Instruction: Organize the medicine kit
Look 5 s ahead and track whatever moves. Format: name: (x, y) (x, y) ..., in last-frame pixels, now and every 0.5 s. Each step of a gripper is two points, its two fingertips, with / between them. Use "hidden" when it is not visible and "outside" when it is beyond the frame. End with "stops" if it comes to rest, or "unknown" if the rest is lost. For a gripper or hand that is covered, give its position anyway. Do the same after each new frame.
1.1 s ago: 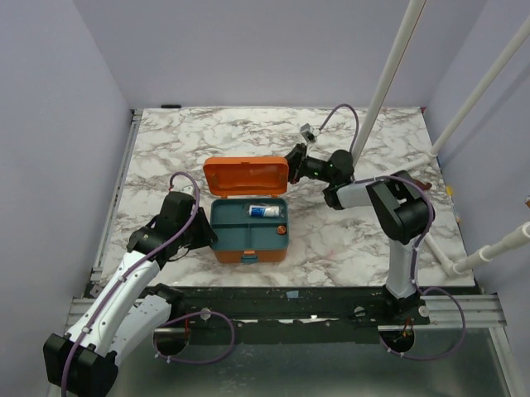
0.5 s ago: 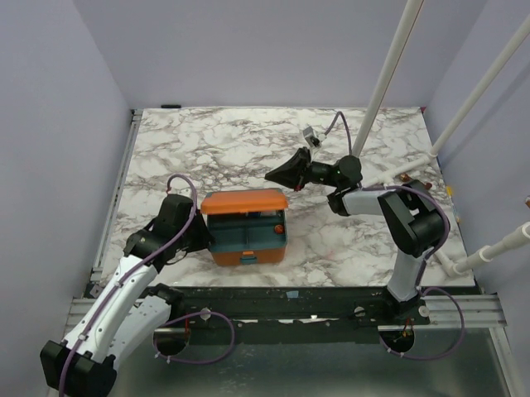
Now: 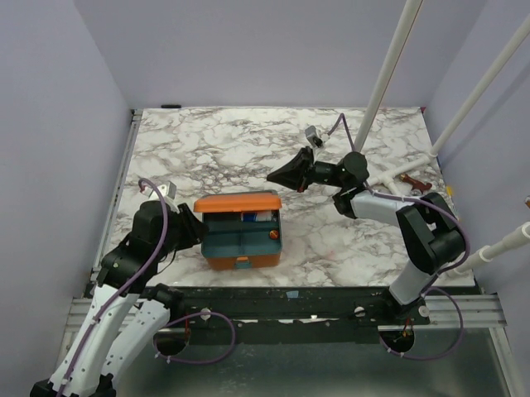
robot's left gripper: (198, 230)/(207, 227) (195, 232)/(210, 228) (186, 242)/(212, 235) (187, 249)/(211, 244) (187, 217)/(215, 212) (193, 185)/(222, 179) (215, 193)/(237, 190) (212, 201)/(229, 198) (205, 215)/(222, 212) (202, 227)/(219, 223) (199, 214)/(217, 211)
robot's right gripper: (268, 177)/(268, 177) (269, 181)/(269, 180) (273, 185)/(274, 184) (284, 196)/(287, 194) (292, 232)/(296, 230) (289, 265)/(289, 265) (266, 265)/(266, 265) (261, 247)/(261, 247) (269, 215)/(269, 215) (279, 211)/(279, 211) (282, 211)/(286, 211)

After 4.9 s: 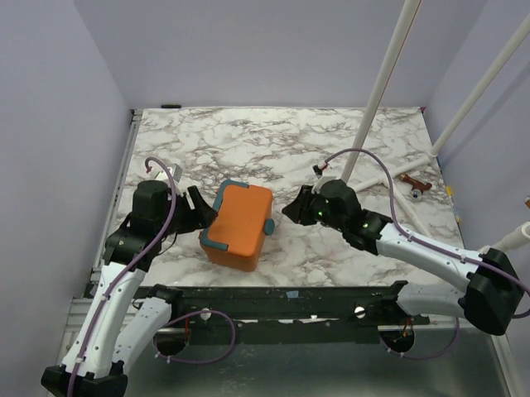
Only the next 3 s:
robot's left gripper: (198, 216)/(216, 213) (216, 214)/(234, 214) (225, 214)/(241, 216) (227, 212)/(243, 214) (230, 211)/(246, 214) (226, 214)/(244, 216) (209, 214)/(235, 218)
robot's right gripper: (283, 210)/(287, 209) (274, 217)/(278, 217) (268, 221)/(271, 221) (267, 223)/(269, 223) (265, 224)/(267, 225) (273, 221)/(279, 222) (286, 218)/(302, 216)

